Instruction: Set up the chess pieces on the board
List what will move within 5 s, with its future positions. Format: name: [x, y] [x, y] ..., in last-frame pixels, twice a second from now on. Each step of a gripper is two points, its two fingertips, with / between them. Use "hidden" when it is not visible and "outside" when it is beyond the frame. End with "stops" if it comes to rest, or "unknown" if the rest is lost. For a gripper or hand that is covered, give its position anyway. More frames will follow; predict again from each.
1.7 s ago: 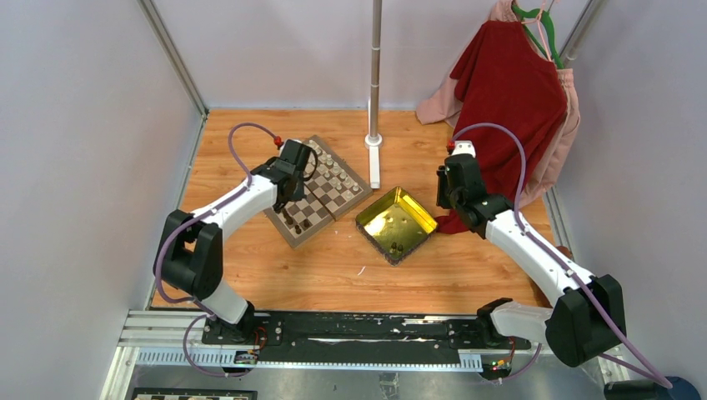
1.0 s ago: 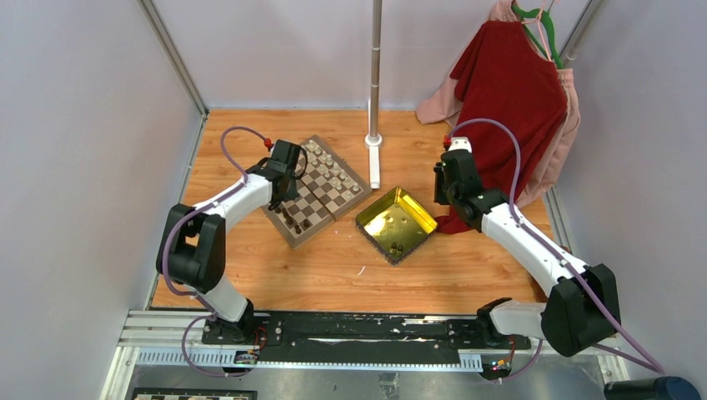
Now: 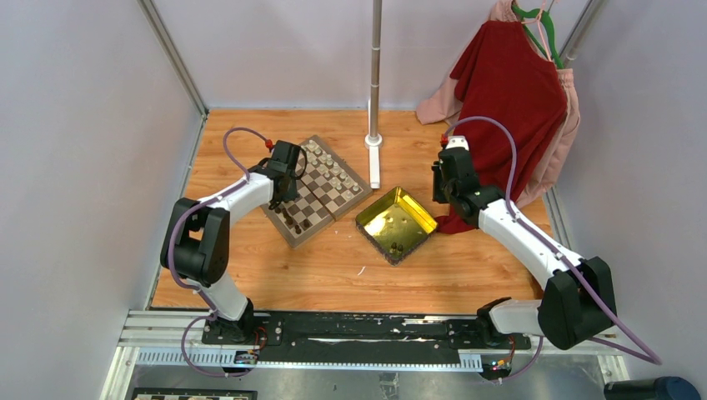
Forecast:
left gripper: [283, 199]/[291, 200] [283, 199]/[291, 201] [283, 200]/[291, 201] [282, 200]/[291, 201] [281, 198]/[292, 200] [279, 196]/[291, 198] [277, 193]/[290, 195] [316, 189]/[329, 195] [351, 212]/[363, 218] [380, 245]/[391, 249] [387, 248]/[397, 252]
right gripper: [434, 165]/[449, 165] [434, 165]/[449, 165] [434, 165]/[449, 165] [434, 165]/[449, 165] [435, 164]/[449, 164] [436, 163]/[450, 163] [436, 162]/[451, 162] [438, 161]/[452, 161] [445, 161]/[460, 161] [455, 161]/[469, 161] [461, 158]/[475, 159]

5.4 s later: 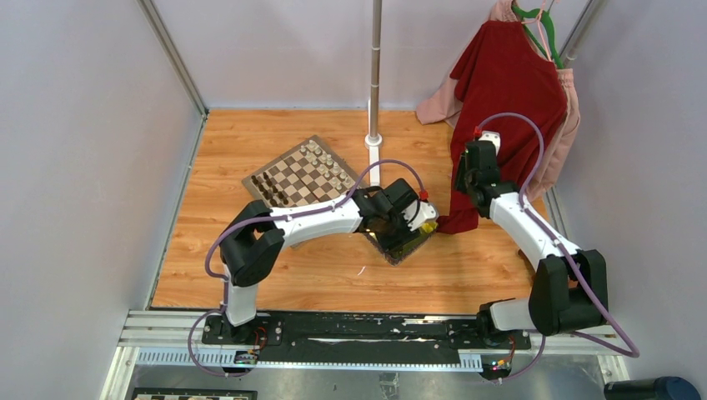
left gripper: [388, 244]/[398, 249] [388, 244]/[398, 249] [389, 244]/[398, 249] [389, 244]/[397, 248] [390, 243]/[397, 248] [390, 242]/[396, 246] [389, 241]/[396, 245] [380, 236]/[387, 240] [352, 224]/[359, 227] [324, 212]/[332, 215] [303, 205]/[311, 206]

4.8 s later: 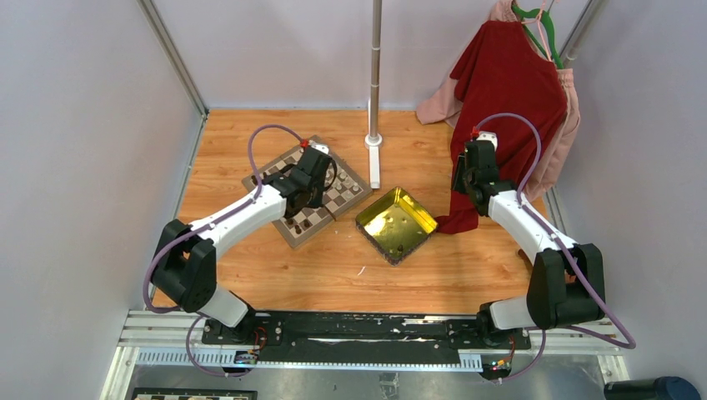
left gripper: [309, 206]/[317, 208] [297, 203]/[305, 205] [291, 204]/[299, 205] [289, 206]/[297, 207] [289, 207]/[297, 208] [289, 207]/[297, 208] [289, 207]/[298, 209] [288, 205]/[298, 207] [298, 202]/[310, 205] [332, 206]/[344, 211] [375, 237]/[385, 242]

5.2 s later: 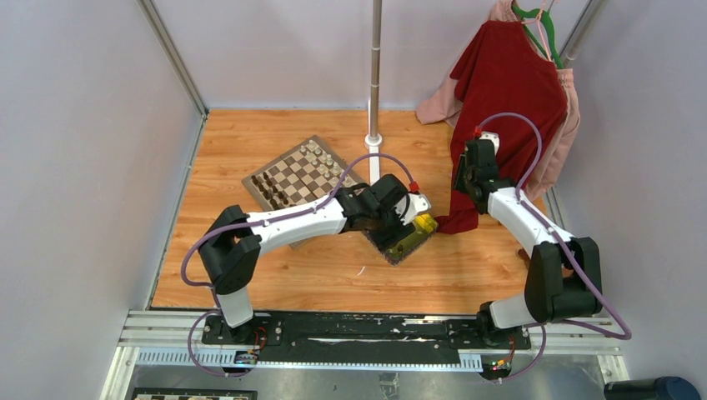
left gripper: [381, 244]/[392, 249] [387, 248]/[398, 251] [391, 248]/[402, 252] [393, 247]/[403, 251] [394, 246]/[403, 251] [395, 246]/[403, 250] [395, 245]/[402, 250] [394, 242]/[400, 247] [384, 232]/[391, 237] [337, 210]/[345, 213] [312, 208]/[320, 210]
right gripper: [462, 157]/[476, 158] [473, 157]/[486, 159] stops

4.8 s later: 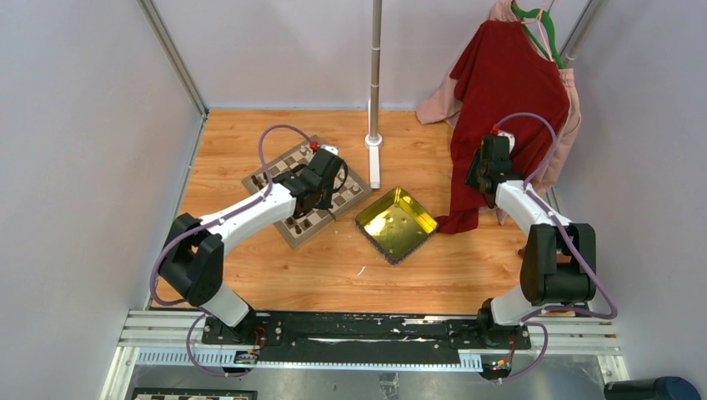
left gripper: [319, 207]/[327, 209] [304, 209]/[312, 211] [300, 211]/[308, 212] [297, 212]/[305, 213] [296, 214]/[304, 215] [296, 214]/[304, 215] [296, 214]/[304, 215] [295, 213]/[305, 215] [295, 207]/[306, 208] [287, 192]/[301, 197] [267, 165]/[285, 184]
right gripper: [475, 155]/[488, 157] [475, 155]/[488, 157] [474, 155]/[488, 157] [474, 155]/[487, 157] [474, 155]/[487, 157] [474, 155]/[487, 157] [474, 155]/[487, 157] [474, 155]/[487, 157] [474, 154]/[487, 156] [463, 150]/[477, 152] [435, 140]/[452, 141]

